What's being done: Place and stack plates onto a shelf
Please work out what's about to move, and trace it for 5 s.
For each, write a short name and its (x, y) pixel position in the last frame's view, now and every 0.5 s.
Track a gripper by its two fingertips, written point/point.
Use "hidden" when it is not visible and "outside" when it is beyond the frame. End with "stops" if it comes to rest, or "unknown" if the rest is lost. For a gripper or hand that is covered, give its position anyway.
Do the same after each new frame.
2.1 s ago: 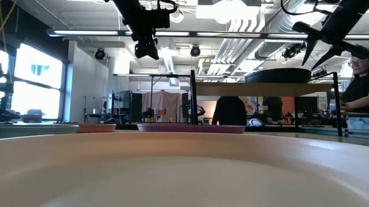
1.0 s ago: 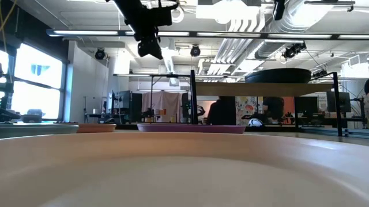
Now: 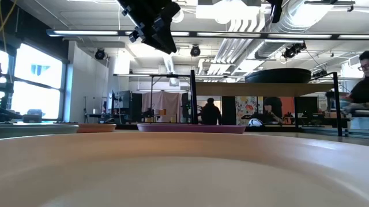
purple plate: (191, 129) (191, 129) (191, 129) (191, 129) (191, 129) (191, 129) (188, 129) (185, 129) (182, 120) (178, 88) (172, 64)
robot's left gripper: (171, 53)/(175, 52) (172, 64)/(176, 61) (164, 95)/(169, 93) (159, 117)/(164, 116) (157, 126)/(162, 125) (154, 130)/(158, 130) (154, 131)/(158, 130) (157, 130)/(157, 130) (161, 116)/(161, 116) (158, 79)/(158, 79) (152, 52)/(152, 52)
robot's right gripper: outside outside outside outside outside outside outside outside outside outside/(244, 0) outside/(223, 8)

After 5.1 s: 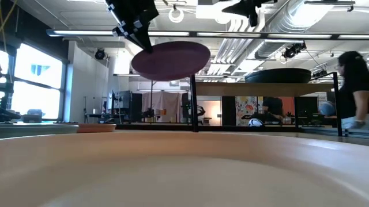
purple plate: (171, 61) (167, 64) (168, 64) (172, 61) (176, 58) (185, 53) (210, 48) (247, 43) (273, 47) (280, 59) (279, 68)
robot's left gripper: (151, 52)/(151, 52) (150, 52)/(150, 52) (151, 51)/(151, 51) (156, 48)/(156, 48) (159, 45)/(160, 45) (163, 47)/(165, 46) (174, 31)/(178, 27) stops
robot's right gripper: (219, 2)/(221, 11) (200, 27)/(204, 33) (198, 48)/(203, 52) (201, 52)/(207, 56) (204, 54)/(204, 54) (209, 54)/(209, 54) (232, 47)/(232, 47) (271, 33)/(271, 33) (304, 46)/(304, 46) (306, 64)/(306, 64) (303, 69)/(303, 69)

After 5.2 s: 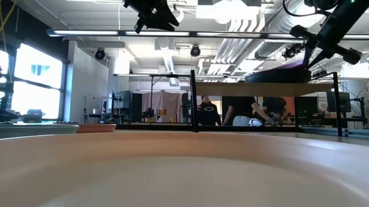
robot's left gripper: (175, 30)/(178, 26) (175, 30)/(178, 26) (175, 30)/(178, 26) (148, 58)/(151, 55) (117, 80)/(119, 78) (71, 89)/(63, 86) (28, 82)/(10, 77) (0, 91)/outside outside outside outside
robot's right gripper: (303, 69)/(304, 69) (302, 64)/(307, 67) (301, 57)/(307, 61) (293, 56)/(299, 60) (286, 49)/(291, 54) stops

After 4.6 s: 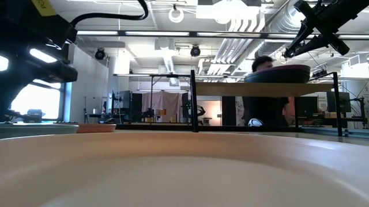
dark green plate: (17, 129) (17, 129) (17, 129) (23, 119) (54, 95) (143, 68) (167, 55) (168, 55) (170, 53) (176, 48) (178, 47)
robot's left gripper: outside outside outside outside (68, 90)/(68, 90) (132, 62)/(132, 62) (145, 50)/(145, 50) (145, 48)/(145, 48) (146, 47)/(146, 47) (151, 43)/(152, 43) (154, 42)/(155, 41)
robot's right gripper: (288, 51)/(293, 55) (288, 51)/(293, 56) (288, 51)/(292, 55) (288, 51)/(292, 55) (286, 48)/(290, 53) (264, 32)/(268, 41) (235, 13)/(237, 24) (217, 26)/(221, 33) (200, 39)/(205, 45) (201, 45)/(203, 46) (203, 47)/(203, 47)

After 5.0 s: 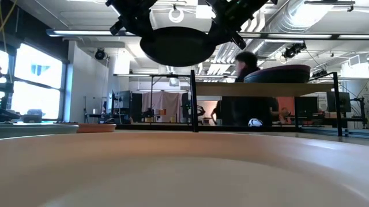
dark green plate: (178, 47) (180, 45) (211, 38) (261, 31) (274, 40) (278, 53) (278, 60) (278, 66) stops
robot's left gripper: (154, 42)/(155, 41) (160, 38)/(163, 35) (164, 12)/(167, 7) stops
robot's right gripper: (203, 47)/(203, 47) (205, 48)/(205, 48) (235, 38)/(235, 38) (282, 27)/(282, 27) (316, 39)/(316, 39) (305, 56)/(305, 56) (302, 63)/(302, 63) (301, 62)/(304, 64) (297, 61)/(303, 64) (294, 59)/(302, 64) (293, 57)/(300, 63)

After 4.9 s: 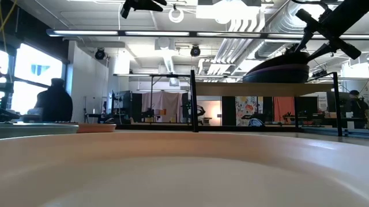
dark green plate: (277, 66) (277, 64) (275, 71) (275, 71) (275, 71) (275, 71) (275, 71) (281, 71) stops
robot's left gripper: (163, 10)/(166, 6) (162, 11)/(165, 7) (162, 11)/(165, 7) (162, 12)/(165, 8) (160, 16)/(163, 12) (160, 21)/(163, 18) (159, 22)/(163, 18) (159, 22)/(163, 18) (154, 30)/(158, 27) (122, 69)/(126, 68) (107, 99)/(111, 99)
robot's right gripper: (293, 58)/(300, 63) (292, 54)/(300, 60) (300, 47)/(307, 52) (260, 30)/(264, 37) (238, 36)/(243, 43) (232, 51)/(238, 55) (234, 69)/(241, 72) (246, 74)/(254, 75) (244, 73)/(251, 74) (227, 64)/(233, 68) (226, 64)/(232, 68)

